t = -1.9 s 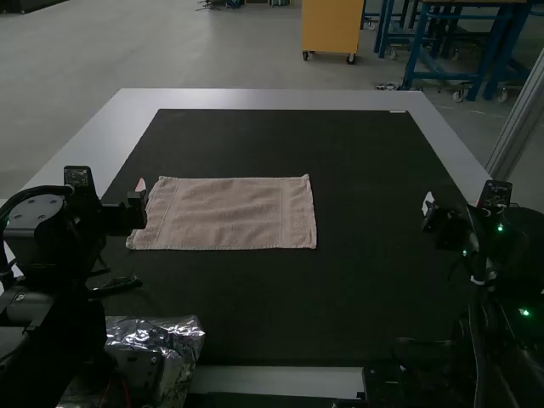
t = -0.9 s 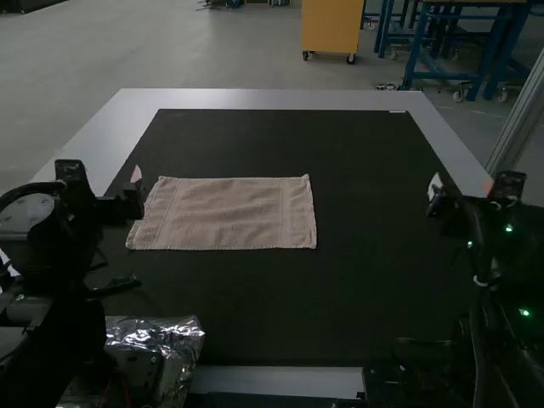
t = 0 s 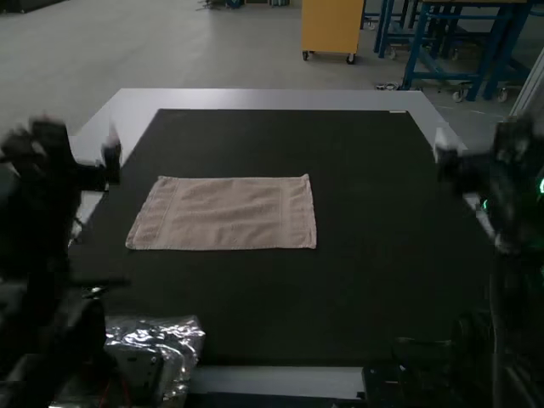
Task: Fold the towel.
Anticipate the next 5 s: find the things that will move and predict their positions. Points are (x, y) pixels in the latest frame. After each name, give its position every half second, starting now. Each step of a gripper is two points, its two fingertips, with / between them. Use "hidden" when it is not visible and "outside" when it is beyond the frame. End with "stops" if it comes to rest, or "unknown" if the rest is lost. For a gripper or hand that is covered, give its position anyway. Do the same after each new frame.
robot's left gripper: (47, 125)/(110, 133) (68, 124)/(120, 128) (79, 169)/(125, 170) (102, 187)/(142, 189) (116, 186)/(152, 188) (127, 184)/(161, 186) (132, 190)/(165, 191) (131, 186)/(164, 187) (157, 189)/(157, 189) (156, 190)/(156, 190) (151, 181)/(151, 181)
robot's right gripper: (441, 132)/(503, 116) (407, 127)/(448, 124) (341, 172)/(374, 166) (326, 192)/(355, 187) (306, 185)/(333, 179) (301, 189)/(327, 183) (297, 186)/(322, 181) (290, 188)/(316, 181) (302, 185)/(302, 185) (303, 185)/(303, 185) (306, 171)/(306, 171)

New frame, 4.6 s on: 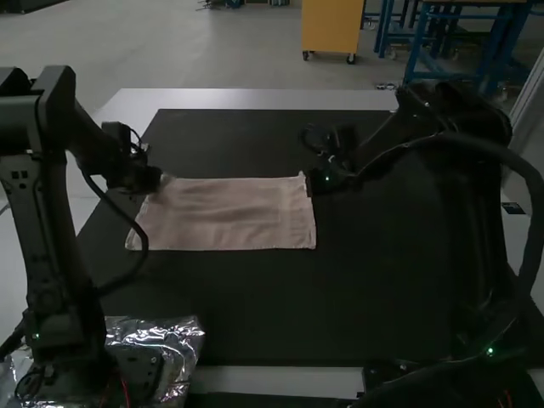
pink towel: (226, 213) (225, 213) (224, 213) (222, 217) (220, 224) (219, 233) (218, 236) (224, 236) (249, 233) (275, 230) (261, 233)
robot's left gripper: (154, 189)/(154, 189) (151, 182)/(151, 182) (145, 178)/(145, 178) (142, 188)/(142, 188) (132, 197)/(132, 197) (113, 224)/(129, 226) (91, 212)/(132, 218) (89, 205)/(130, 211) (88, 202)/(130, 206) (84, 191)/(126, 196) (100, 185)/(141, 192)
robot's right gripper: (305, 183)/(305, 183) (307, 174)/(307, 174) (311, 180)/(311, 180) (314, 188)/(314, 188) (318, 201)/(318, 201) (315, 223)/(321, 222) (301, 214)/(327, 210) (298, 226)/(323, 221) (306, 226)/(306, 226) (355, 209)/(355, 209) (311, 207)/(311, 207)

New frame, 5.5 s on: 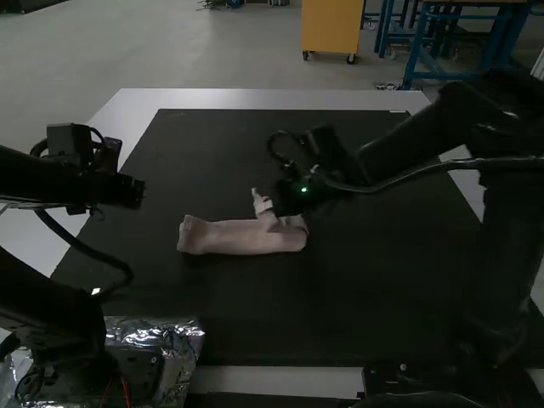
pink towel: (247, 233) (236, 233) (227, 234) (218, 226) (220, 228) (220, 235) stops
robot's right gripper: (259, 205)/(259, 205) (220, 218)/(220, 218) (191, 218)/(192, 218) (171, 201)/(176, 200) (190, 198)/(190, 198) (189, 241)/(202, 238) (191, 238)/(197, 236) (196, 232)/(196, 232) (217, 201)/(217, 201) (218, 221)/(218, 221) (205, 222)/(205, 222)

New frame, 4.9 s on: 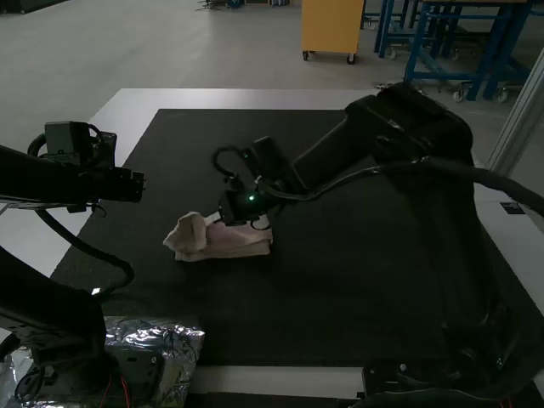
robot's left gripper: (97, 179)/(140, 183) (97, 179)/(140, 183) (97, 179)/(140, 183) (113, 176)/(154, 179) (118, 138)/(161, 142) (87, 95)/(140, 101) (19, 53)/(92, 62) outside/(68, 81) (54, 112)/(119, 121) (109, 180)/(156, 187) (111, 183)/(158, 190)
robot's right gripper: (206, 220)/(206, 220) (201, 229)/(201, 229) (193, 237)/(193, 237) (189, 227)/(193, 226) (217, 156)/(240, 158) (296, 69)/(325, 73) (417, 27)/(460, 29) (469, 74)/(527, 71) (442, 125)/(502, 118) (440, 186)/(494, 187) (425, 197)/(475, 194)

